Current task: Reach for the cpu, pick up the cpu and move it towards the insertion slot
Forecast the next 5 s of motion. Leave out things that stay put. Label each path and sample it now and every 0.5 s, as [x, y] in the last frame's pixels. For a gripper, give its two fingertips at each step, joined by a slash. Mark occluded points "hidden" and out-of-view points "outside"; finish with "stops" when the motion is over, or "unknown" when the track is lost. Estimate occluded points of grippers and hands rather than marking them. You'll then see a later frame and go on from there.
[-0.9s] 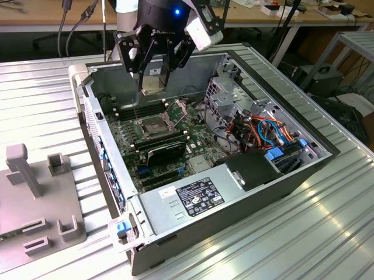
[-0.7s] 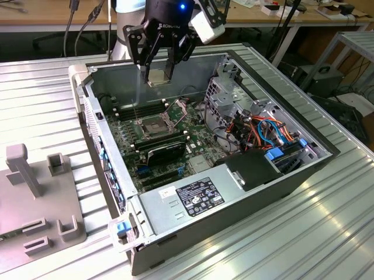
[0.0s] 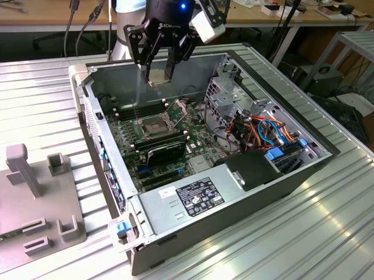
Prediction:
square silver CPU chip: [158, 78] [158, 78] [158, 77] [158, 75] [157, 74] [157, 72] [157, 72] stops
gripper: [166, 77]/[145, 79] [166, 77]/[145, 79] [166, 77]/[145, 79] [165, 75]/[145, 77] [164, 74]/[144, 75] [164, 72]/[144, 74] [164, 72]/[144, 73] stops

